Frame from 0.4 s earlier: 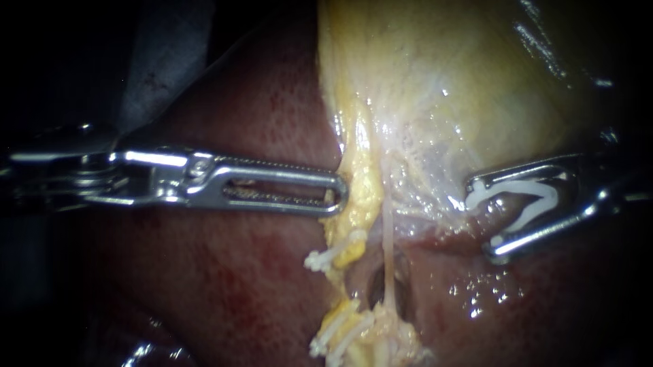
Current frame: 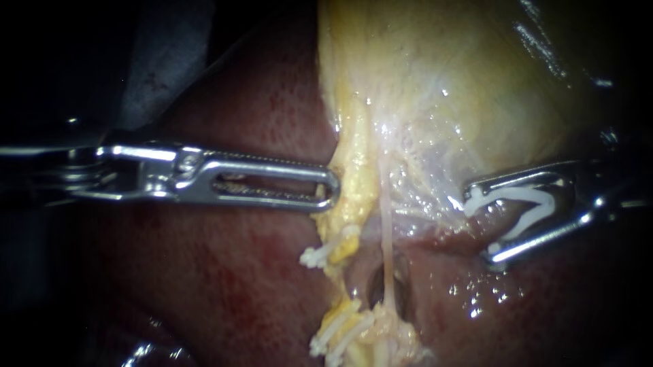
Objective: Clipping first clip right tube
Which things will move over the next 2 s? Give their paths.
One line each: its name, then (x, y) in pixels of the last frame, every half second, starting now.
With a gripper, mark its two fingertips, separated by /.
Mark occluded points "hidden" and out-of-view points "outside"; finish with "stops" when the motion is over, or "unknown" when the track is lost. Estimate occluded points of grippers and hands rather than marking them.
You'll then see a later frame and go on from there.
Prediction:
white surgical clip: (512, 216) (482, 241) (441, 275) (418, 273) (394, 278)
left gripper: (340, 191)/(335, 186) (304, 163)/(299, 159) (296, 167)/(292, 162) (299, 171)/(294, 166) (300, 173)/(295, 167)
right gripper: (467, 190)/(487, 260) (439, 214)/(453, 283) (402, 254)/(413, 319) (383, 253)/(392, 313) (360, 259)/(367, 315)

